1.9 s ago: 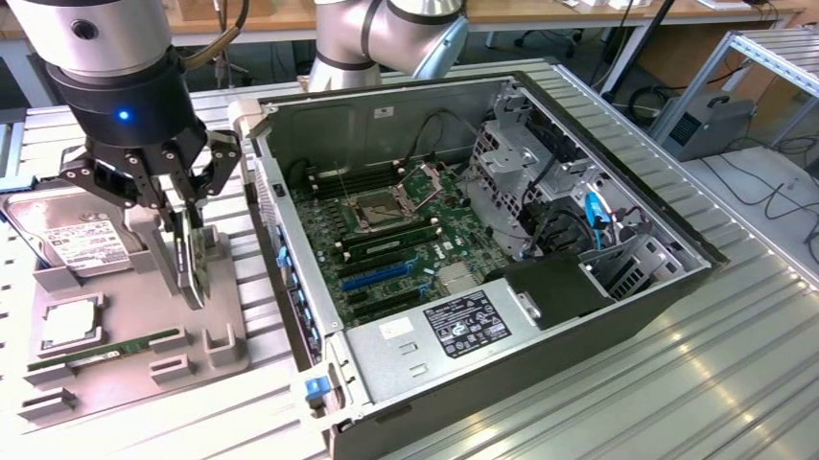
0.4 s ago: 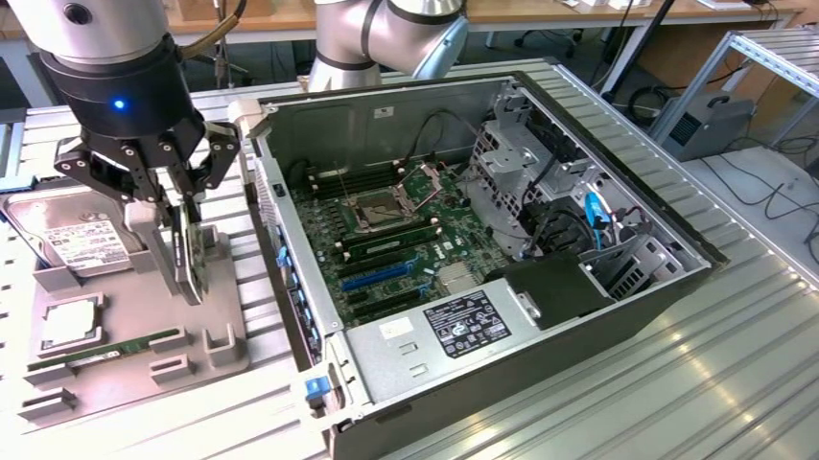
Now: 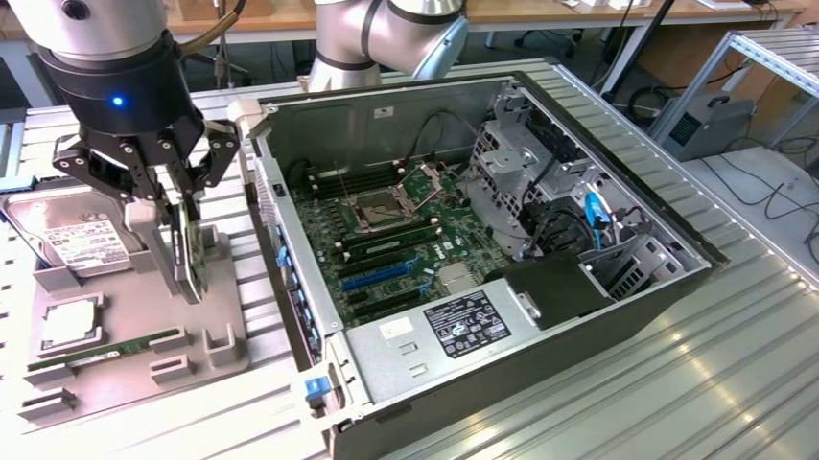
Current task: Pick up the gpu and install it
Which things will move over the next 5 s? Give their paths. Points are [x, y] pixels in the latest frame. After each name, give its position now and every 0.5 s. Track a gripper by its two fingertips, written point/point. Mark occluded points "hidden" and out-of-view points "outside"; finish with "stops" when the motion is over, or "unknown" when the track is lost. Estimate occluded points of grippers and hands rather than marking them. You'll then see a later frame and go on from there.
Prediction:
green graphics card: [186, 241] [185, 240] [184, 237] [183, 235] [182, 233] [181, 231] [180, 228] [180, 225] [179, 223] stops
gripper: [193, 213]/[173, 217] [192, 211]/[172, 215] [192, 210]/[171, 213] [191, 207]/[170, 210] [190, 204]/[169, 208] [189, 202]/[168, 205] [188, 200]/[167, 203] [187, 197]/[166, 200] [187, 195]/[165, 198] stops

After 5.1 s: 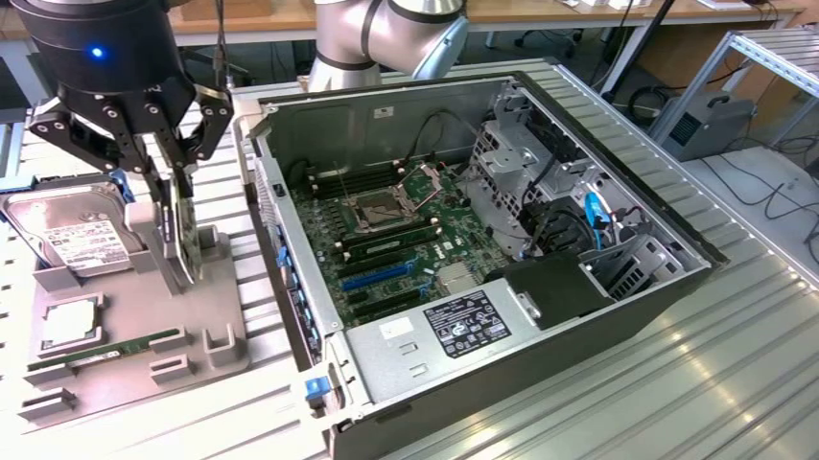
green graphics card: [178, 217] [177, 215] [177, 213] [175, 210] [174, 208] [174, 205] [174, 203] [173, 201] stops
gripper: [185, 190]/[163, 193] [184, 188]/[162, 191] [184, 186]/[162, 189] [183, 183]/[161, 186] [182, 181]/[160, 184] [181, 179]/[159, 182] [180, 177]/[158, 180] [180, 175]/[157, 178] [179, 173]/[157, 176] stops

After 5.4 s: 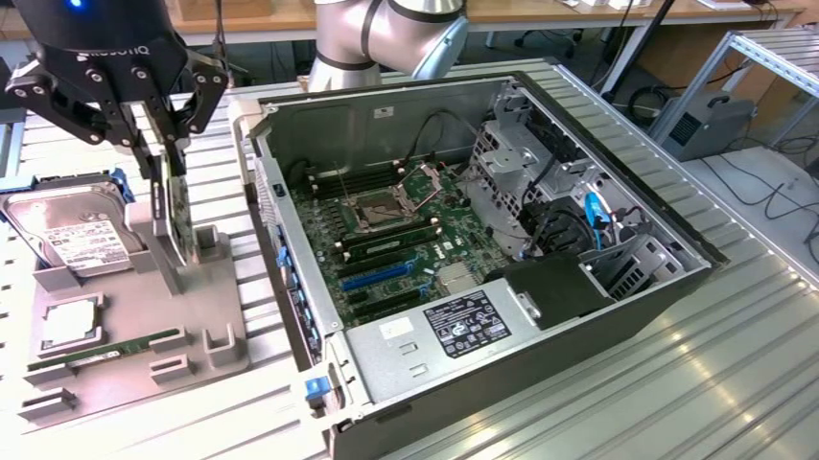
green graphics card: [170, 194] [169, 192] [169, 191] [168, 189] [168, 187] [167, 185] [166, 183] [165, 180] [164, 176] stops
gripper: [177, 167]/[154, 170] [177, 166]/[154, 168] [176, 163]/[153, 166] [176, 162]/[152, 165] [175, 160]/[151, 163] [174, 158]/[151, 160] [173, 155]/[150, 158] [173, 153]/[149, 156] [172, 150]/[148, 153] stops

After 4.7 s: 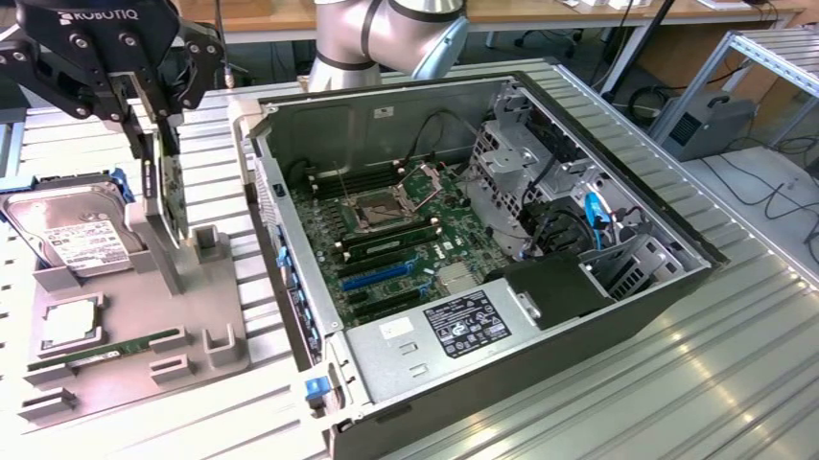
green graphics card: [162, 172] [162, 171] [161, 169] [160, 165] [159, 162] [157, 158] [158, 157] [159, 156] [163, 155] [167, 154] [173, 154]
gripper: [171, 147]/[147, 150] [170, 144]/[145, 147] [169, 142]/[144, 144] [168, 139]/[143, 141] [167, 136]/[142, 138] [166, 133]/[141, 136] [166, 132]/[141, 135] [169, 132]/[144, 135] [174, 132]/[149, 134] [178, 131]/[154, 133] [184, 130]/[160, 133]

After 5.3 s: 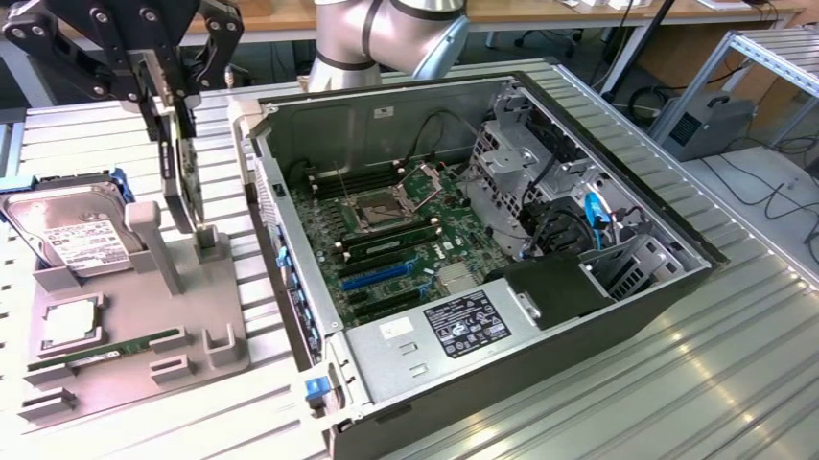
green graphics card: [177, 153] [182, 153] [188, 152] [192, 151] [197, 150] [201, 149] [204, 149] [207, 148] [211, 148] [216, 147] [219, 146]
gripper: [187, 130]/[163, 132] [193, 129]/[169, 132] [198, 128]/[174, 131] [202, 128]/[178, 130] [207, 127]/[183, 130] [210, 127]/[187, 129] [213, 126]/[189, 129] [216, 126]/[193, 128] [220, 125]/[197, 128] stops

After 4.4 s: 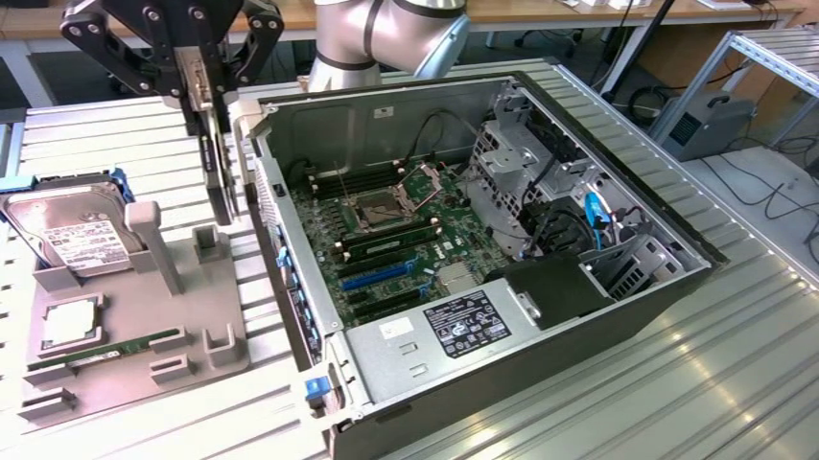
green graphics card: [215, 147] [218, 146] [221, 146] [224, 145] [227, 145] [231, 143] [245, 141] [260, 138] [275, 136] [281, 134] [285, 133]
gripper: [222, 125]/[199, 127] [225, 125]/[202, 127] [228, 124]/[206, 127] [231, 124]/[208, 126] [234, 123]/[212, 126] [238, 123]/[216, 125] [253, 121]/[231, 123] [271, 119]/[250, 121] [282, 117]/[261, 119] [286, 117]/[265, 119] [289, 117]/[269, 119]

